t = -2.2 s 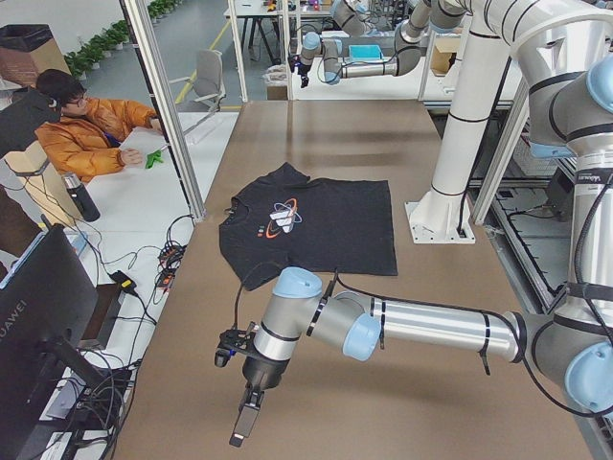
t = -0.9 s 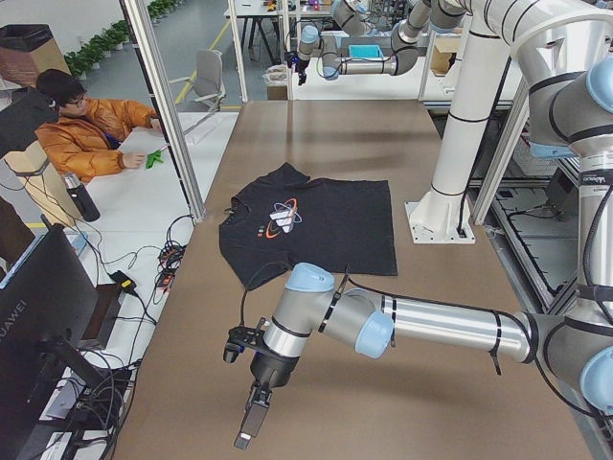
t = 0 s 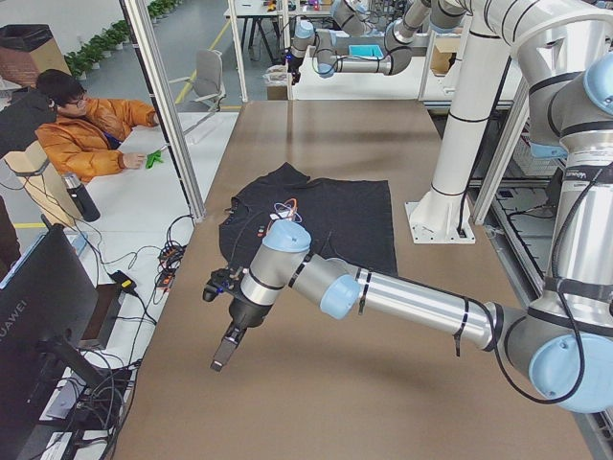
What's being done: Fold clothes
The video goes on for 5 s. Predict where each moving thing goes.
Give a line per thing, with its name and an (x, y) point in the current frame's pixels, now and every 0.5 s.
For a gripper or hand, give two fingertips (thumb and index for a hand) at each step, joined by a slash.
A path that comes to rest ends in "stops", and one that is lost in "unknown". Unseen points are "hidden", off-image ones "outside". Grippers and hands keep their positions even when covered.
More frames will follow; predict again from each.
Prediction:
left gripper: (215, 370)/(216, 367) (206, 321)/(208, 318) (215, 299)/(217, 296) (227, 282)/(229, 279) (230, 275)/(232, 272) (229, 272)/(231, 269) (228, 270)/(230, 267) stops
right gripper: (292, 85)/(295, 84) (286, 88)/(289, 87) (284, 96)/(286, 95) (281, 106)/(284, 105) (282, 122)/(285, 121) (284, 141)/(287, 139) (285, 155)/(288, 153) (285, 161)/(288, 160) (284, 163)/(286, 163) (281, 162)/(283, 162) (279, 161)/(281, 161)
hand on the left: (142, 154)/(147, 157) (142, 154)/(147, 157) (137, 148)/(142, 151) (131, 141)/(137, 143) (126, 137)/(132, 140) (122, 134)/(128, 138) (119, 132)/(125, 137) stops
hand on the right: (158, 122)/(163, 124) (158, 122)/(163, 124) (147, 125)/(151, 129) (133, 130)/(137, 135) (125, 135)/(126, 142) (119, 140)/(117, 148) (115, 144)/(111, 152) stops

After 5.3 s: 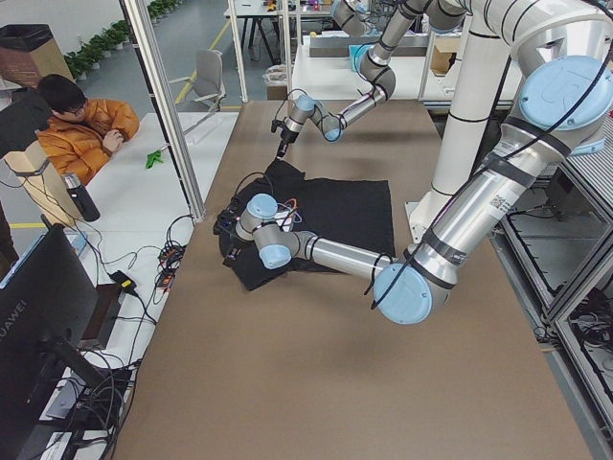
left gripper: (226, 265)/(228, 263) (225, 269)/(227, 265) (224, 272)/(226, 267) (223, 273)/(226, 268) (223, 273)/(226, 268) (234, 280)/(232, 274) (245, 287)/(239, 280) (250, 291)/(243, 285) (251, 293)/(245, 288) (252, 290)/(248, 287) (254, 286)/(251, 284)
right gripper: (277, 160)/(279, 160) (274, 171)/(275, 171) (270, 181)/(272, 181) (267, 185)/(269, 185) (264, 185)/(266, 185) stops

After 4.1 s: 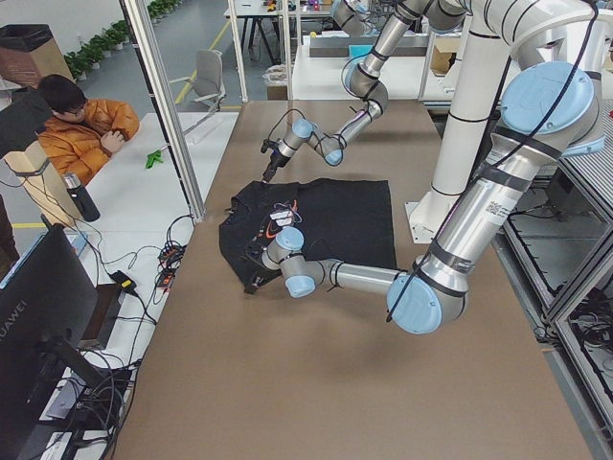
left gripper: (251, 293)/(245, 289) (253, 289)/(249, 286) (255, 283)/(252, 281) (259, 258)/(257, 256) (263, 233)/(261, 231) (265, 227)/(263, 225) (265, 227)/(260, 225) (265, 228)/(257, 224) (264, 228)/(254, 223) (281, 238)/(271, 235) (299, 248)/(289, 248)
right gripper: (262, 183)/(265, 182) (262, 184)/(266, 182) (262, 184)/(266, 182) (262, 185)/(266, 183) (262, 185)/(265, 183) (262, 184)/(266, 182) (264, 182)/(268, 180) (266, 180)/(270, 178) (268, 177)/(272, 176) (292, 171)/(295, 169) (317, 164)/(320, 162)
hand on the right: (115, 143)/(111, 151) (115, 143)/(111, 151) (115, 143)/(111, 151) (116, 144)/(112, 152) (117, 145)/(112, 152) (116, 143)/(111, 151) (116, 143)/(111, 151) (116, 143)/(111, 151) (116, 143)/(111, 151) (112, 140)/(106, 145) (109, 137)/(101, 138)

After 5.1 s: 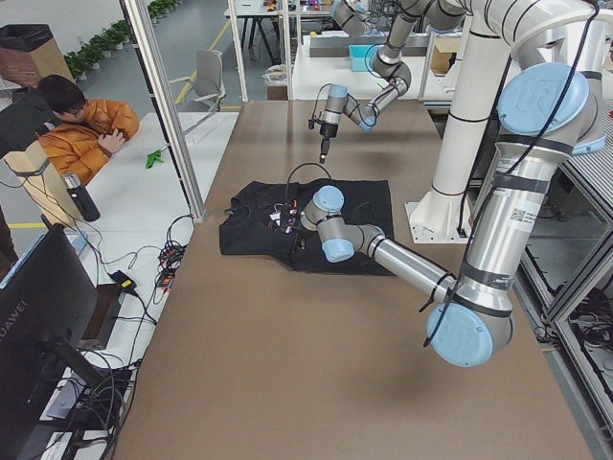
left gripper: (302, 250)/(292, 250) (321, 262)/(310, 262) (329, 273)/(319, 271) (330, 278)/(319, 275) (329, 280)/(318, 276) (339, 275)/(329, 273) (354, 268)/(343, 268) (368, 271)/(357, 270) (383, 276)/(372, 274) (397, 281)/(387, 277) (401, 283)/(391, 279)
right gripper: (321, 163)/(324, 161) (347, 166)/(349, 164) (368, 174)/(370, 170) (378, 182)/(380, 178) (381, 185)/(383, 181) (381, 184)/(383, 182) (381, 182)/(383, 181) (379, 180)/(381, 179) (377, 178)/(379, 177) stops
hand on the right: (108, 136)/(101, 137) (114, 141)/(108, 147) (116, 143)/(111, 151) stops

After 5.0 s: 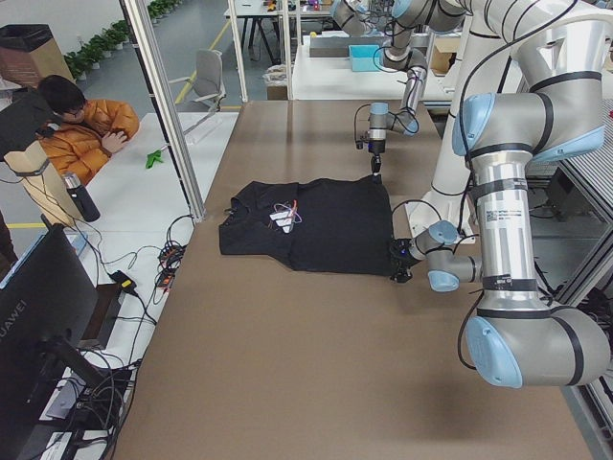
black printed T-shirt: (309, 225) (309, 225) (310, 224) (323, 217) (337, 211) (350, 204) (339, 208) (328, 212) (322, 213) (317, 213) (312, 213)
left gripper: (401, 283)/(391, 279) (401, 280)/(394, 277) (399, 271)/(395, 269) (400, 253)/(398, 251) (402, 234)/(400, 233) (403, 217)/(401, 215) (380, 218)/(378, 216) (357, 220)/(355, 218) (336, 226)/(334, 224) (316, 235)/(314, 233) (295, 243)/(294, 241)
right gripper: (374, 175)/(376, 175) (374, 175)/(376, 175) (374, 175)/(376, 175) (382, 161)/(384, 160) (391, 144)/(393, 143) (399, 128)/(400, 127) (375, 134)/(377, 133) (352, 140)/(354, 140) (335, 142)/(337, 142) (321, 143)/(322, 143) (306, 144)/(308, 144)

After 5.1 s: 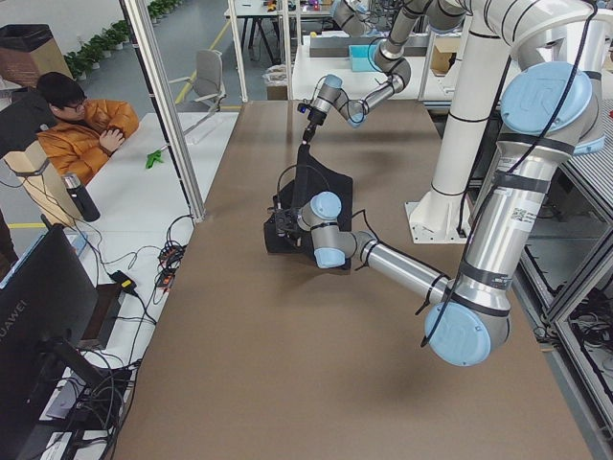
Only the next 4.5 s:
black printed T-shirt: (311, 213) (310, 213) (309, 213) (308, 217) (308, 221) (307, 223) (307, 223) (307, 223) (313, 223) (321, 223)
right gripper: (304, 144)/(306, 144) (301, 144)/(303, 144) (298, 144)/(300, 144) (306, 151)/(308, 150) (315, 159)/(318, 157) (324, 168)/(327, 166) (333, 177)/(337, 175) (338, 180)/(341, 178) (352, 179)/(354, 179) (372, 179)/(374, 179)
hand on the right: (115, 141)/(111, 149) (142, 132)/(144, 136) (170, 123)/(177, 123) (167, 125)/(174, 126) (160, 129)/(166, 132) (156, 131)/(162, 135) (155, 131)/(161, 136) (159, 126)/(166, 129) (167, 122)/(174, 125) (175, 122)/(181, 123)

